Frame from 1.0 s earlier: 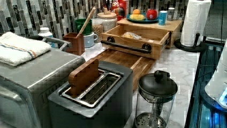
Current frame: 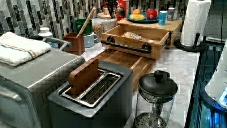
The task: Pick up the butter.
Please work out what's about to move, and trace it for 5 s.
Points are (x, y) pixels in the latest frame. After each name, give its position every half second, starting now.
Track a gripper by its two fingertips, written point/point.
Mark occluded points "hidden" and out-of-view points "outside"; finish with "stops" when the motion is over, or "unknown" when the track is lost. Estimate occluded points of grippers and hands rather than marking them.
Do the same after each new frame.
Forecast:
black robot gripper: (112, 19)/(115, 17) (118, 21)/(121, 19) (126, 22)/(131, 19) (125, 22)/(137, 22) (127, 24)/(143, 24) (132, 27)/(148, 28) (138, 35)/(154, 36) (141, 42)/(156, 44) (144, 44)/(158, 46) (147, 44)/(154, 45) (147, 43)/(153, 44)

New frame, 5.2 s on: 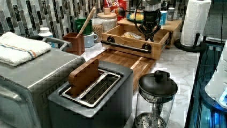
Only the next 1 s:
small white butter pack: (149, 44) (149, 35) (145, 24)
black robot gripper: (146, 43)/(152, 43) (145, 34)/(152, 34) (140, 23)/(148, 23)

